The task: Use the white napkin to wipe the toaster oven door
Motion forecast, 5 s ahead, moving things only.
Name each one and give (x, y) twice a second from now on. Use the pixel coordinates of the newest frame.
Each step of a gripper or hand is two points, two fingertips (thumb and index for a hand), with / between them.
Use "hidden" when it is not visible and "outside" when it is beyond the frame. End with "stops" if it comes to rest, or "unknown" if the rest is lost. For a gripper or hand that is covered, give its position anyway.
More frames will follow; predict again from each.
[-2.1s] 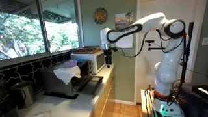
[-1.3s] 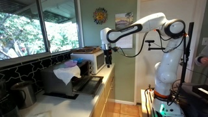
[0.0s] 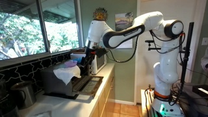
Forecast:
white napkin: (67, 74) (67, 74) (67, 74) (67, 74) (66, 75) (65, 75) (66, 76) (76, 79) (89, 77) (92, 74) (93, 75)
operator's hand: outside outside outside outside outside outside outside (204, 53)/(206, 55) (201, 56)/(203, 59) (198, 58)/(199, 61) (196, 64)/(197, 67)
gripper: (90, 64)/(83, 69) (87, 69)/(81, 75) (85, 68)/(79, 74) (82, 67)/(76, 72) (77, 70)/(72, 74) (74, 72)/(72, 74) (72, 73)/(72, 73) (83, 73)/(83, 73) (91, 67)/(91, 67) (93, 66)/(93, 66) (94, 66)/(94, 66)

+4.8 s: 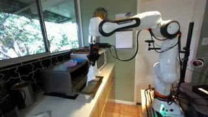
white napkin: (92, 73) (94, 76) (93, 81) (93, 83) (92, 84) (92, 84) (92, 84) (96, 81) stops
operator's hand: (196, 61)/(197, 64) (197, 68)/(198, 71) (197, 71)/(199, 74) outside outside outside (205, 58)/(206, 62) (205, 58)/(206, 61) outside outside outside
gripper: (94, 66)/(94, 66) (94, 69)/(94, 69) (97, 75)/(97, 75) (95, 78)/(95, 78) (93, 80)/(93, 80) (92, 84)/(92, 84) (94, 84)/(94, 84) (100, 79)/(100, 79) (103, 79)/(103, 79) (99, 82)/(99, 82) (94, 87)/(94, 87)

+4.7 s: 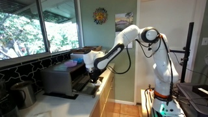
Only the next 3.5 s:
white napkin: (97, 83) (97, 81) (98, 79) (98, 77) (98, 78) (97, 79) (94, 82) (90, 86)
gripper: (96, 84)/(96, 84) (92, 89)/(92, 89) (95, 81)/(95, 81) (99, 77)/(99, 77) (103, 74)/(103, 74) (96, 79)/(96, 79) (89, 83)/(89, 83) (88, 85)/(87, 86)

